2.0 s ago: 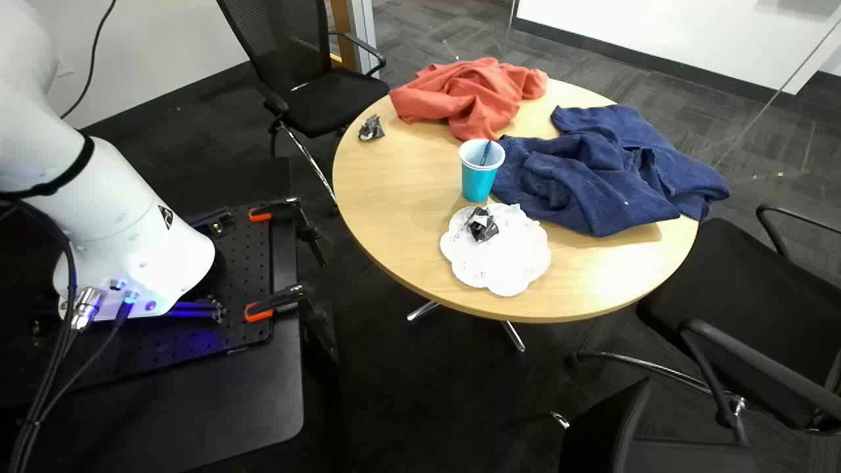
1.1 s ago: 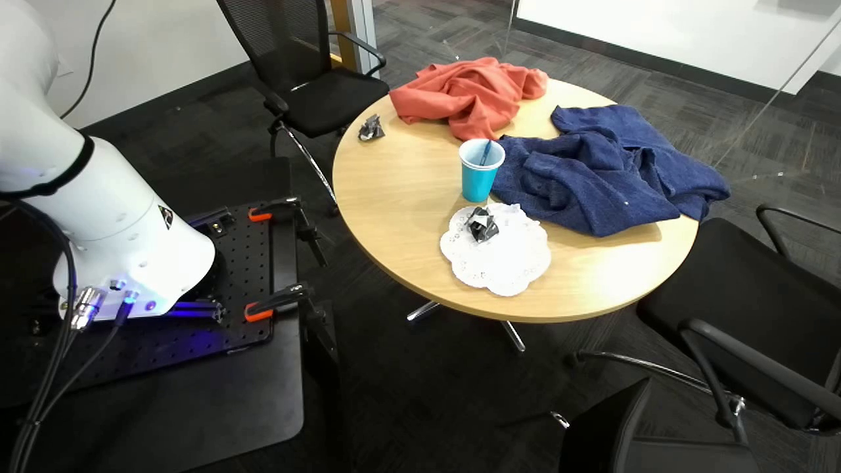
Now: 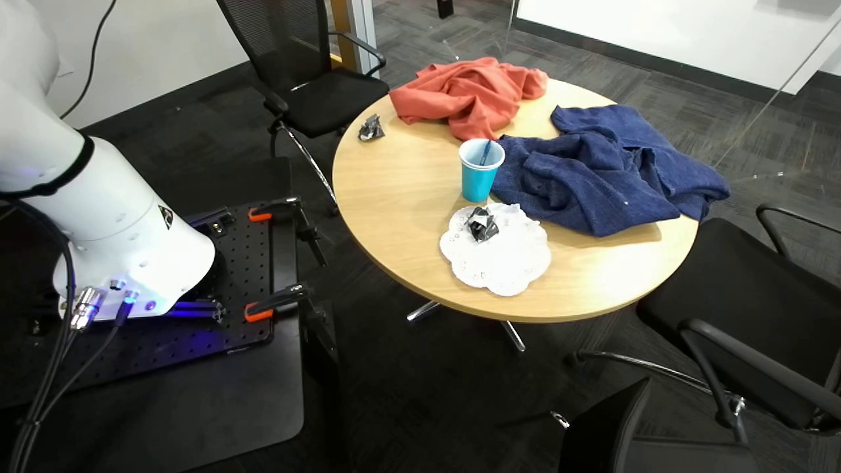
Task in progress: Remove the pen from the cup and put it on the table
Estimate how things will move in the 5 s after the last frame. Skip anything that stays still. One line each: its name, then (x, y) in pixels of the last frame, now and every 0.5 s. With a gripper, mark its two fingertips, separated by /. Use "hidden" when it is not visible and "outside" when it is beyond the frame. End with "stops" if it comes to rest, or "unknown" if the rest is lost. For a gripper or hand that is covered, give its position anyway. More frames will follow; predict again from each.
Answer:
gripper: (448, 14)/outside (450, 14)/outside (462, 40)/(431, 23) (478, 83)/(444, 65) (487, 101)/(452, 85) (488, 103)/(453, 86) (489, 111)/(455, 94) (497, 123)/(462, 108) (491, 133)/(471, 124) (492, 144)/(474, 136) (489, 152)/(473, 144)

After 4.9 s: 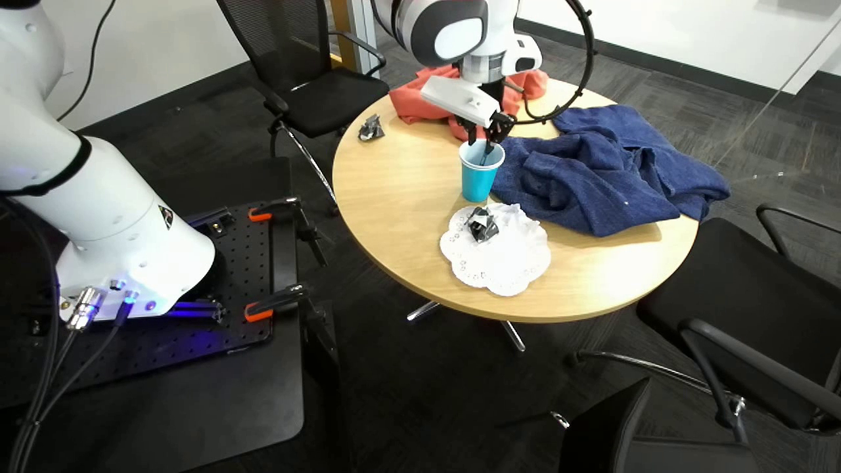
blue pen: (481, 163) (481, 163) (482, 164) (482, 160) (481, 149) (480, 138) (464, 118) (437, 109) (405, 131) (397, 154) (398, 163)
gripper: (490, 150)/(473, 143) (488, 154)/(474, 148) (492, 159)/(476, 151) (490, 160)/(482, 156) (490, 158)/(486, 156) (492, 128)/(488, 127) (480, 83)/(475, 82) (442, 83)/(437, 82) (412, 109)/(408, 108) (405, 134)/(401, 133) (407, 146)/(403, 145)

